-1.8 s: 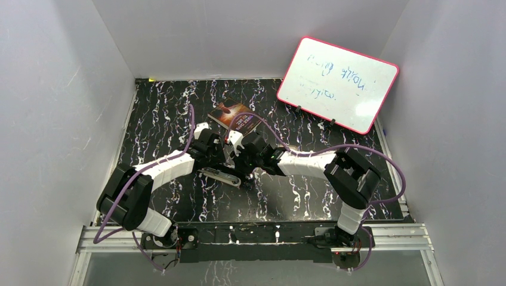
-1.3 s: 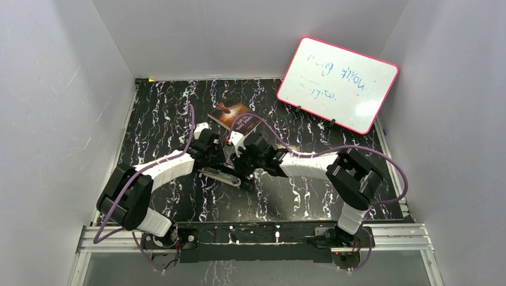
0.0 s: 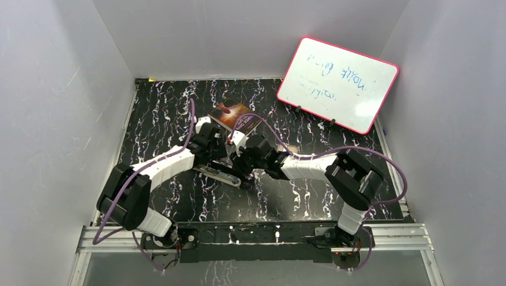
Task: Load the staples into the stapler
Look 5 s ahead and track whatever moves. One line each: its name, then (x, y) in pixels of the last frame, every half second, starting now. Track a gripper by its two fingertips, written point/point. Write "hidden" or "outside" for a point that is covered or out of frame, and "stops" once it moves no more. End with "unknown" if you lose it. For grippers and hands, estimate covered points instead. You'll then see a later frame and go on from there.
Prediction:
beige stapler: (222, 175) (222, 175) (222, 175) (222, 175) (222, 175) (222, 176) (223, 175) (225, 174) (231, 174) (234, 175) (235, 176)
left gripper: (217, 162)/(225, 156) (210, 152)/(220, 146) (204, 163)/(212, 157) (201, 169)/(208, 161) (200, 174)/(204, 164) (201, 173)/(205, 164) (203, 173)/(207, 163) (208, 172)/(213, 160) (218, 171)/(224, 152) (223, 173)/(234, 156) (226, 174)/(238, 159)
right gripper: (235, 171)/(237, 167) (236, 181)/(239, 173) (233, 182)/(237, 173) (233, 182)/(237, 173) (233, 182)/(237, 173) (235, 184)/(239, 175) (235, 184)/(239, 175) (237, 184)/(241, 174) (241, 183)/(243, 173) stops

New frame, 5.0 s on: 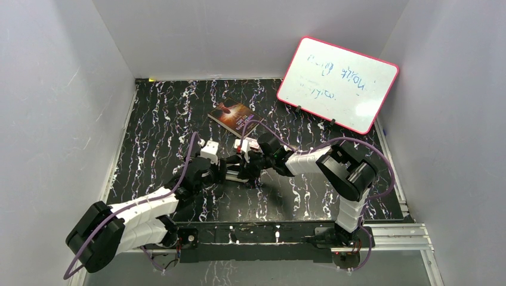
black stapler: (222, 165) (222, 165) (222, 165) (222, 165) (222, 165) (222, 164) (224, 161) (225, 159) (228, 157) (232, 157) (237, 158)
left gripper: (225, 174)/(238, 159) (230, 182)/(232, 166) (224, 178)/(225, 161) (214, 172)/(217, 160) (210, 169)/(216, 160) (209, 167)/(215, 159) (211, 162)/(217, 155) (213, 158)/(219, 151) (217, 155)/(222, 147) (223, 153)/(228, 143) (228, 152)/(234, 140)
right gripper: (243, 182)/(245, 172) (244, 184)/(246, 174) (247, 187)/(250, 175) (254, 179)/(254, 169) (254, 168)/(250, 160) (251, 171)/(249, 162) stops

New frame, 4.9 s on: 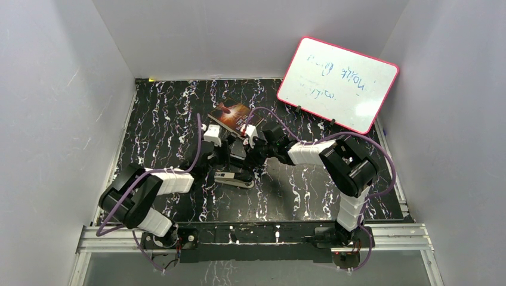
beige stapler: (235, 179) (235, 179) (235, 179) (235, 180) (235, 180) (235, 181) (244, 179) (261, 177) (269, 175) stops
left gripper: (228, 152)/(233, 139) (230, 156)/(240, 143) (233, 164)/(243, 148) (233, 171)/(242, 155) (233, 177)/(239, 163) (233, 183)/(237, 170) (243, 185)/(243, 172) (261, 183)/(258, 170) stops
right gripper: (249, 170)/(251, 160) (248, 170)/(251, 160) (248, 170)/(250, 160) (253, 171)/(253, 163) (260, 174)/(258, 165) (267, 176)/(262, 168) (280, 176)/(272, 168) (292, 174)/(284, 163) (292, 173)/(285, 162) (285, 175)/(280, 165) (279, 175)/(274, 165)

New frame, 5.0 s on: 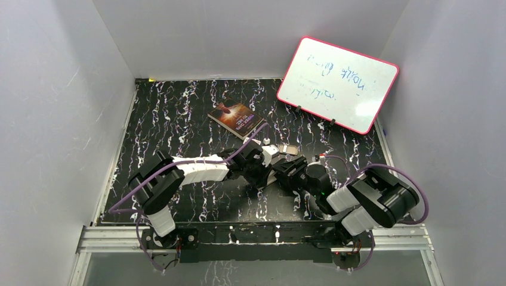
beige stapler: (270, 174) (271, 174) (280, 175) (288, 177) (291, 172) stops
black stapler: (236, 162) (236, 162) (236, 162) (236, 162) (236, 162) (236, 163) (235, 163) (235, 164) (236, 164) (241, 167) (245, 171)
left gripper: (265, 184)/(259, 174) (265, 184)/(259, 174) (253, 178)/(250, 168) (240, 172)/(241, 161) (234, 169)/(236, 158) (234, 170)/(235, 159) (233, 168)/(234, 157) (234, 170)/(234, 159) (236, 170)/(233, 160) (241, 172)/(236, 164) (246, 174)/(239, 167)
right gripper: (279, 175)/(274, 165) (280, 175)/(274, 167) (285, 178)/(279, 168) (291, 180)/(284, 170) (292, 174)/(284, 164) (295, 172)/(286, 161) (291, 175)/(281, 164) (290, 176)/(280, 166) (292, 166)/(281, 156) (277, 170)/(267, 160) (260, 168)/(252, 158)

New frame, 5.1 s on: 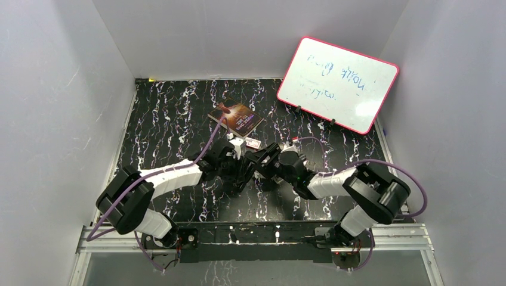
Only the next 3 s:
left gripper: (247, 175)/(240, 168) (248, 175)/(241, 169) (248, 175)/(241, 169) (248, 173)/(241, 167) (248, 169)/(241, 161) (238, 165)/(237, 154) (218, 171)/(217, 150)
right gripper: (255, 167)/(247, 156) (253, 168)/(246, 158) (252, 170)/(245, 160) (257, 168)/(250, 158) (279, 165)/(271, 152) (301, 169)/(297, 152) (313, 171)/(312, 152)

